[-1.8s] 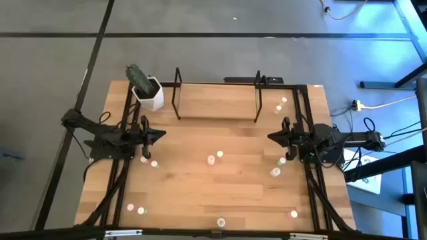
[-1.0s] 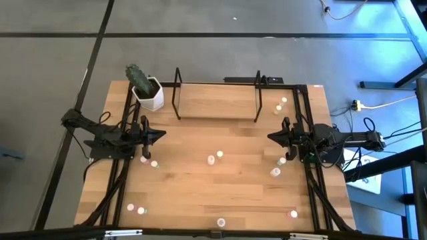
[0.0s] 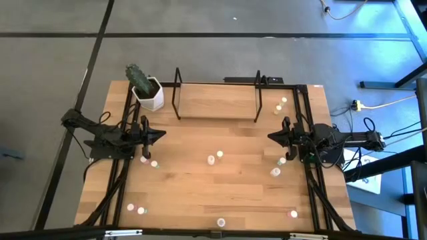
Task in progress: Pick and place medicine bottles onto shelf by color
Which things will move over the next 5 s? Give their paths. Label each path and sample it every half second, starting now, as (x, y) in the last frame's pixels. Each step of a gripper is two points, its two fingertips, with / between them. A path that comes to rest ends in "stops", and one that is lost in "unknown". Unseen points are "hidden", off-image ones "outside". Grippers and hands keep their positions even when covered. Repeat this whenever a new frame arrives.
robot's left gripper: (166, 133)/(166, 133) (166, 133)/(166, 133) (166, 133)/(166, 133) (165, 131)/(165, 131) (162, 122)/(162, 122) (174, 124)/(174, 124) (178, 128)/(178, 128) (179, 126)/(179, 126) (185, 130)/(185, 130) (185, 135)/(185, 135) (185, 142)/(185, 142)
robot's right gripper: (268, 136)/(268, 135) (278, 122)/(278, 122) (273, 118)/(273, 118) (268, 131)/(268, 130) (263, 134)/(263, 129) (263, 141)/(262, 130) (277, 157)/(273, 147) (281, 164)/(277, 155) (281, 166)/(277, 157) (280, 171)/(276, 162) (279, 171)/(275, 162)

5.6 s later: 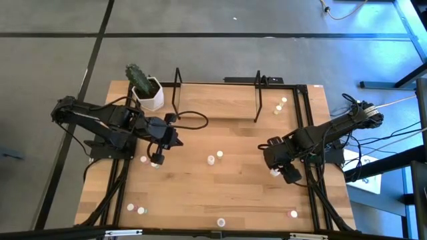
white medicine bottle: (275, 172) (275, 172) (275, 172) (275, 172) hidden hidden hidden hidden hidden hidden (260, 163)
robot's right gripper: (278, 171)/(274, 162) (275, 174)/(271, 165) (274, 173)/(269, 162) (273, 177)/(267, 163) (277, 180)/(273, 166) (277, 179)/(274, 165) (275, 179)/(273, 166) (275, 178)/(274, 166) (275, 175)/(274, 166) (272, 175)/(272, 169) (263, 169)/(263, 162)

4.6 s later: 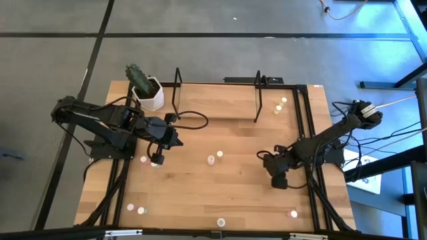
robot's left gripper: (183, 145)/(183, 145) (183, 145)/(183, 145) (183, 145)/(183, 145) (185, 124)/(185, 124) (185, 104)/(185, 104) (188, 97)/(188, 97) stops
robot's right gripper: (271, 174)/(271, 168) (259, 165)/(259, 159) (238, 130)/(240, 123) (236, 102)/(238, 96) (239, 91)/(240, 86) stops

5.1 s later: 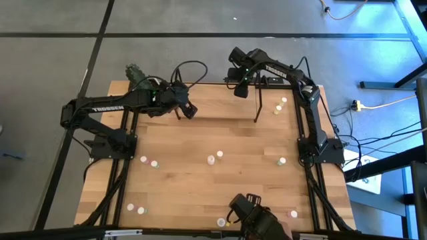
robot's left gripper: (188, 94)/(188, 94) (188, 94)/(188, 94) (188, 94)/(188, 94) (188, 94)/(188, 94) (188, 94)/(188, 94) (188, 94)/(188, 94) (188, 94)/(188, 94) (191, 99)/(191, 99) (192, 130)/(192, 130) (183, 153)/(183, 153) (161, 159)/(161, 159)
robot's right gripper: (239, 91)/(240, 86) (239, 91)/(240, 86) (239, 92)/(241, 85) (239, 92)/(241, 84) (241, 88)/(243, 80) (240, 84)/(242, 77) (241, 103)/(238, 92) (241, 117)/(239, 106) (247, 133)/(247, 121) (240, 139)/(238, 127) (235, 148)/(232, 136)

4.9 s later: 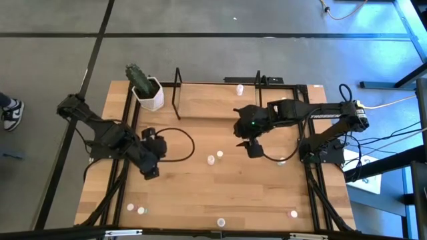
robot's left gripper: (164, 157)/(164, 157) (156, 165)/(156, 165) (155, 167)/(155, 167) (155, 166)/(155, 166) (156, 165)/(156, 165) (154, 166)/(155, 170) (153, 161)/(156, 173) (154, 165)/(157, 177) (153, 160)/(156, 170) stops
robot's right gripper: (237, 146)/(234, 135) (229, 154)/(226, 143) stops

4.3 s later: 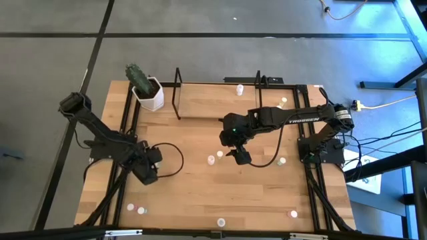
green bottle with white cap: (155, 165) (155, 165) (155, 165) (155, 165) (155, 165) (158, 165) (162, 165) (173, 148) (186, 120) (194, 102) hidden
robot's left gripper: (154, 158)/(157, 169) (155, 158)/(158, 168) (153, 158)/(157, 168) (154, 159)/(156, 167) (155, 162)/(156, 165) (158, 164)/(159, 167) (163, 166)/(164, 169) (175, 148)/(176, 152) (188, 113)/(189, 117) (202, 99)/(203, 103) (211, 95)/(211, 99)
robot's right gripper: (226, 156)/(223, 145) (226, 156)/(223, 145) (226, 156)/(223, 145) (226, 156)/(223, 145) (226, 156)/(223, 145) (225, 156)/(222, 145) (224, 155)/(221, 144) (233, 138)/(232, 126) (238, 126)/(240, 114) (239, 121)/(242, 109) (242, 106)/(250, 97)

